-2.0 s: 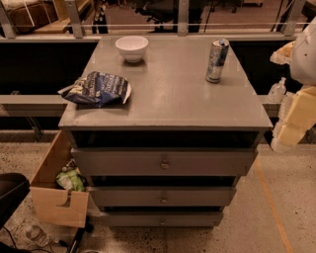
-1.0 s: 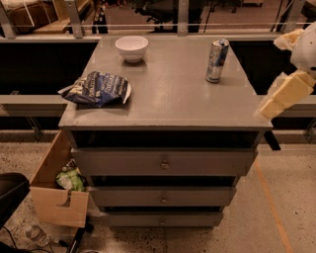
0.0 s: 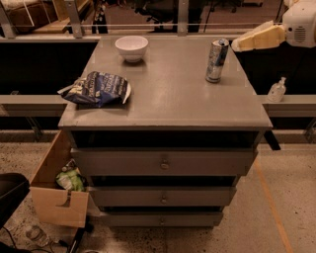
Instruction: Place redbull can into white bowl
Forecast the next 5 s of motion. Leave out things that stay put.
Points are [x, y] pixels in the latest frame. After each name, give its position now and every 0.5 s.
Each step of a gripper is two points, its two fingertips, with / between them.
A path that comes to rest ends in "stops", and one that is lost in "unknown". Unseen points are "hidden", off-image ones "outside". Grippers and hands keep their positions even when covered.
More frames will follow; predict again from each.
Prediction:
redbull can: [217, 61] [217, 61] [217, 61] [217, 61] [217, 61] [217, 61] [217, 61] [216, 61] [214, 61] [212, 56] [209, 39]
robot gripper: [234, 46]/[241, 39] [229, 48]/[236, 40] [219, 51]/[227, 43] [213, 55]/[222, 47] [207, 59]/[218, 50] [202, 60]/[216, 49] [197, 58]/[215, 44] [201, 52]/[212, 45] [203, 50]/[211, 44] [202, 45]/[209, 39] [199, 27]/[205, 22]

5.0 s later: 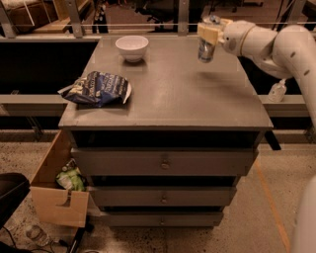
redbull can: [209, 39] [191, 20] [170, 12] [154, 12] [145, 15] [137, 16] [132, 16] [131, 20] [132, 25] [133, 32] [132, 34]
robot gripper: [199, 27]/[205, 22] [180, 7]/[187, 4] [159, 0]/[167, 0] [142, 1]/[150, 0] [133, 3]/[142, 0] [126, 5]/[135, 0] [121, 5]/[130, 0] [119, 9]/[129, 4] [120, 15]/[130, 11] [121, 22]/[131, 18] [120, 25]/[131, 21]

